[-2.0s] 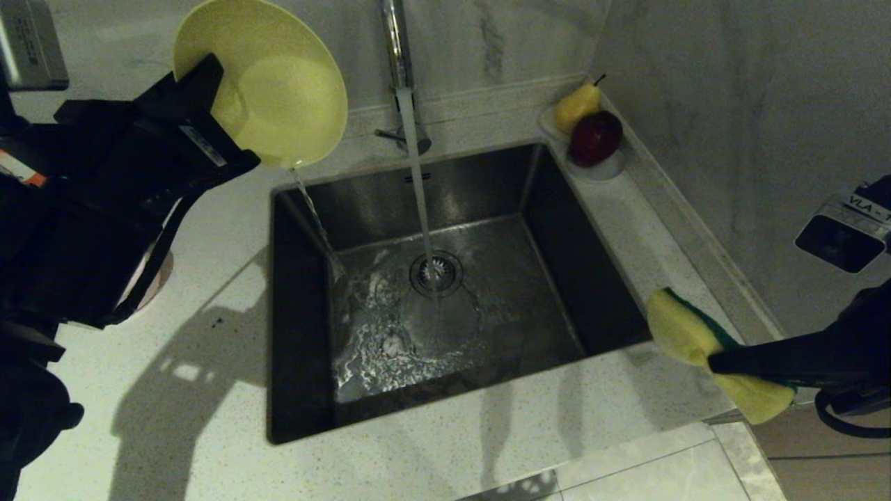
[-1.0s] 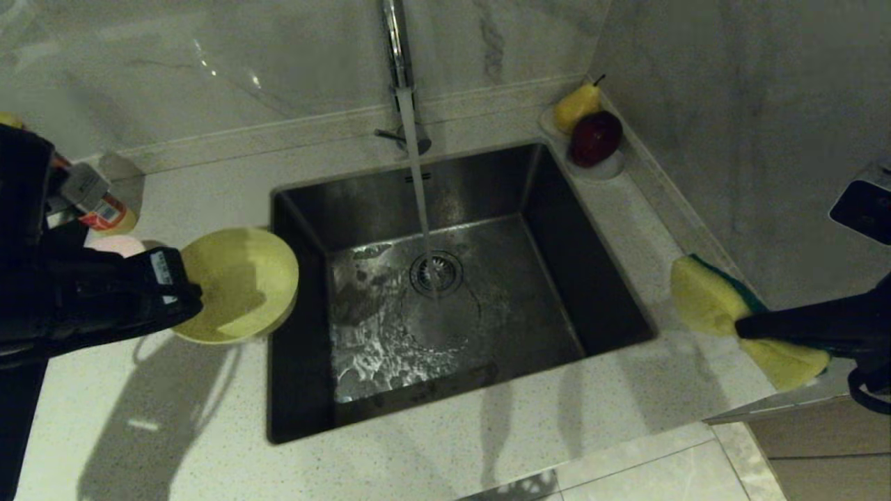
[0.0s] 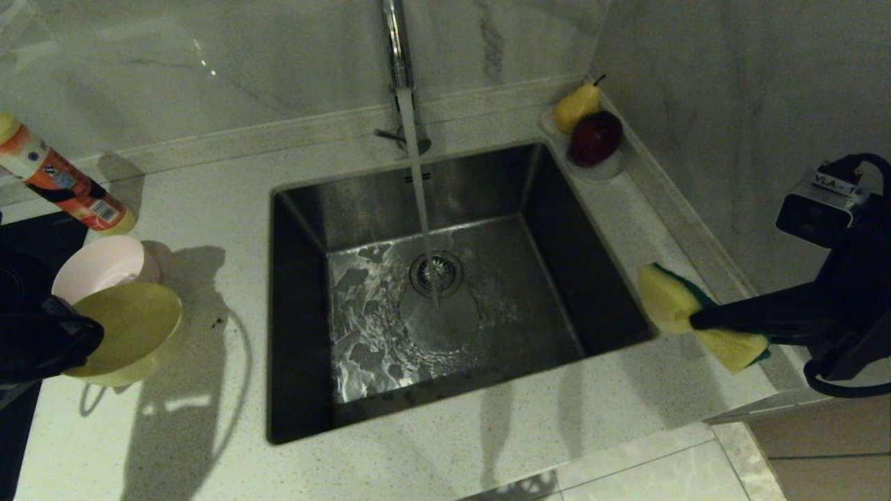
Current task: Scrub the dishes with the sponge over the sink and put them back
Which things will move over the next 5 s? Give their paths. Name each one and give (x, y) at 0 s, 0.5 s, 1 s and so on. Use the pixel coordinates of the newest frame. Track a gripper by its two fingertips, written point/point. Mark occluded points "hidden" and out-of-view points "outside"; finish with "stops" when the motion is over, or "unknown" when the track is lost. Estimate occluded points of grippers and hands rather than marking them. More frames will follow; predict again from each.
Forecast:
yellow bowl: (120, 334) (124, 346) (124, 353) stops
yellow and green sponge: (702, 316) (698, 321) (700, 326) (708, 335) (714, 339) (720, 340) (743, 341) (776, 339) (787, 328) (774, 343) (774, 375)
robot's left gripper: (73, 365)/(75, 364) (81, 382)/(83, 381) (64, 391)/(94, 367) (15, 332)/(83, 282) (68, 201)/(81, 196) (79, 213)/(80, 213) outside outside outside stops
robot's right gripper: (695, 327)/(695, 328) (691, 332)/(691, 333) (693, 339)/(693, 340) (702, 344)/(702, 345) (707, 350)/(707, 352) (712, 349)/(712, 351) (735, 352)/(734, 354) (772, 351)/(771, 352) (783, 342)/(782, 343) (764, 353)/(764, 353) (765, 392)/(766, 391)

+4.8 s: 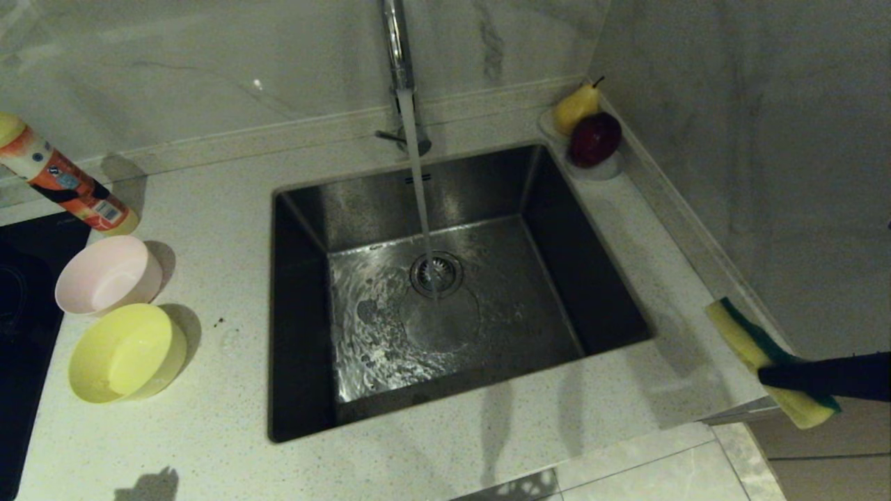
yellow and green sponge: (771, 363) (778, 392) (773, 406) (745, 383) (717, 360) (697, 337) (688, 319) (686, 309) (687, 308) (688, 307) (694, 301)
robot's right gripper: (764, 380)/(764, 379) (774, 410)/(775, 409) (771, 424)/(772, 422) (749, 409)/(750, 408) (706, 382)/(708, 381) (693, 350)/(694, 349) (679, 332)/(680, 332) (683, 318)/(684, 318) (683, 322)/(685, 322) (675, 325)/(692, 317) (661, 326)/(710, 306)

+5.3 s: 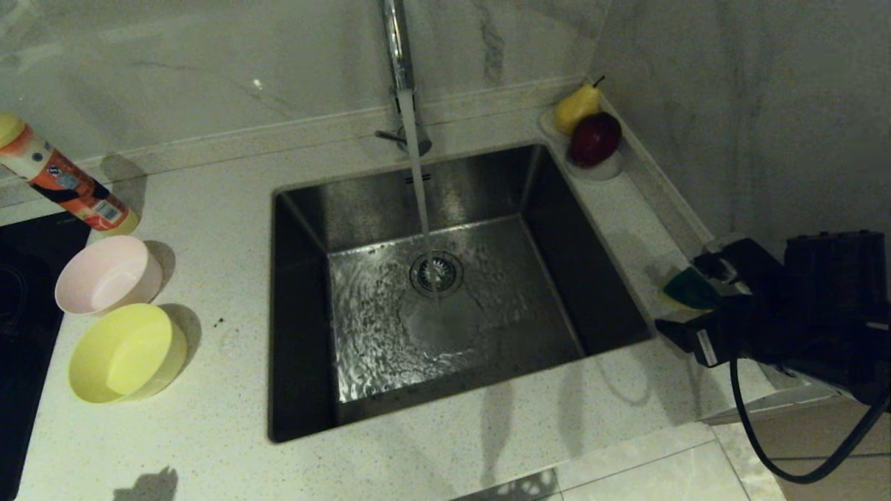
robot's right gripper: (658, 327)/(714, 305) (647, 327)/(712, 305) (652, 314)/(722, 291) (654, 321)/(727, 300) (652, 334)/(723, 316) (649, 343)/(719, 328) (644, 345)/(713, 329) (638, 336)/(707, 320) (640, 324)/(711, 309) (665, 295)/(725, 284) (728, 263)/(730, 263)

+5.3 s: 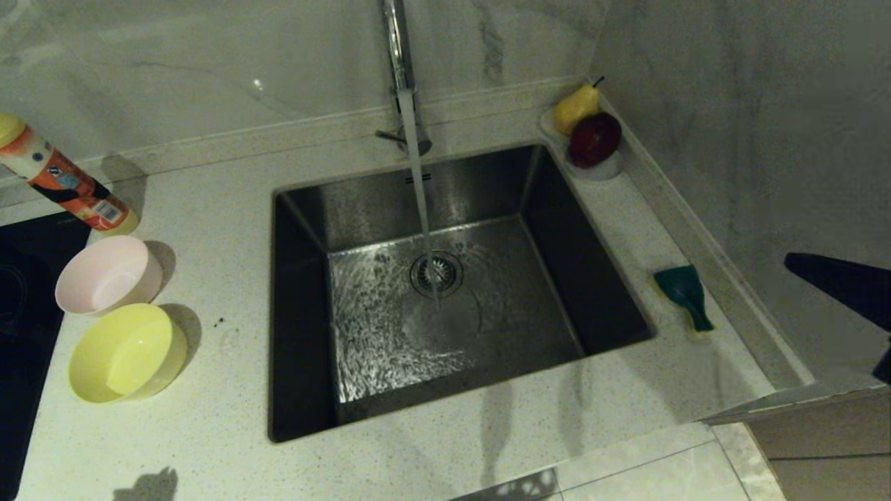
robot's right gripper: (784, 266)/(785, 266) outside outside outside outside stops

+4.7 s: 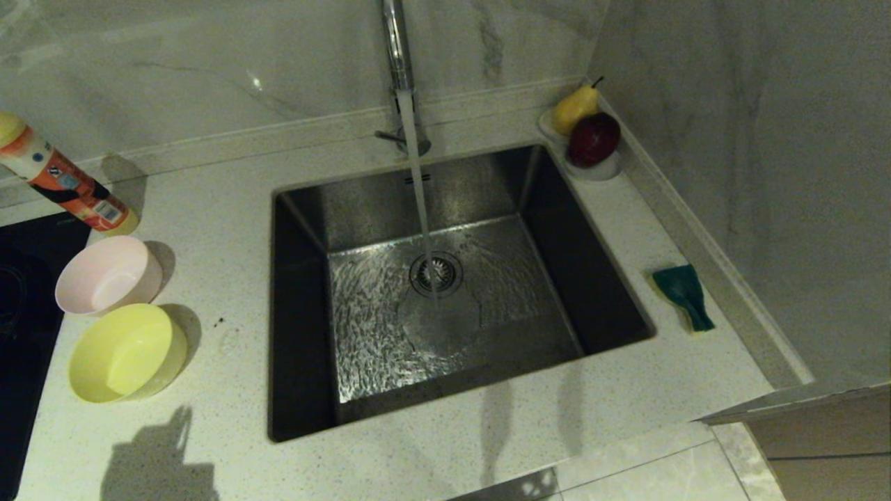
robot's left gripper: outside outside (208, 120)/(208, 120) (329, 152)/(329, 151) (351, 192)/(351, 191) (360, 202)/(360, 201) (370, 190)/(370, 190) (373, 182)/(373, 182) (371, 169)/(371, 168) (375, 159)/(376, 159) (374, 144)/(375, 144)

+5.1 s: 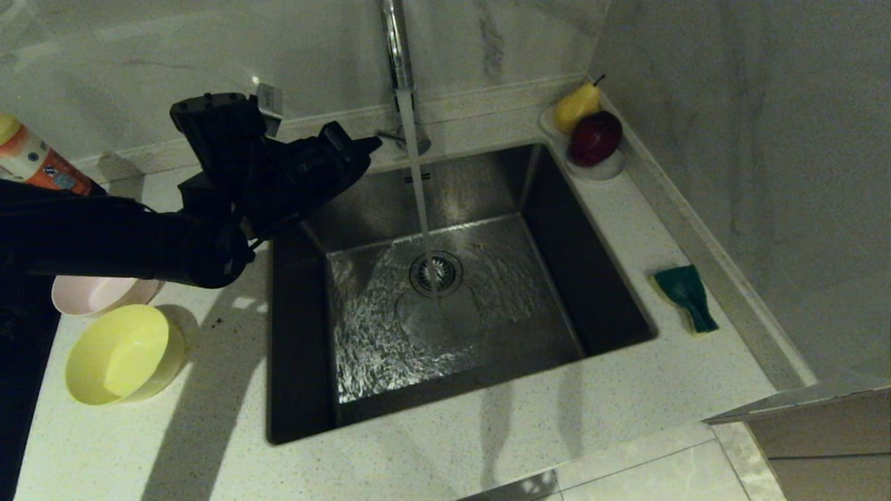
chrome faucet lever: (390, 136) (389, 134) (388, 128) (388, 124) stops
robot's left gripper: (374, 142)/(375, 142) (374, 138)/(374, 137) (369, 130)/(370, 129) (368, 116)/(368, 116) (352, 113)/(353, 112) (343, 109)/(344, 108) (352, 105)/(353, 104) (377, 132)/(377, 132) (384, 138)/(384, 137) (388, 130)/(388, 130) (385, 119)/(385, 118)

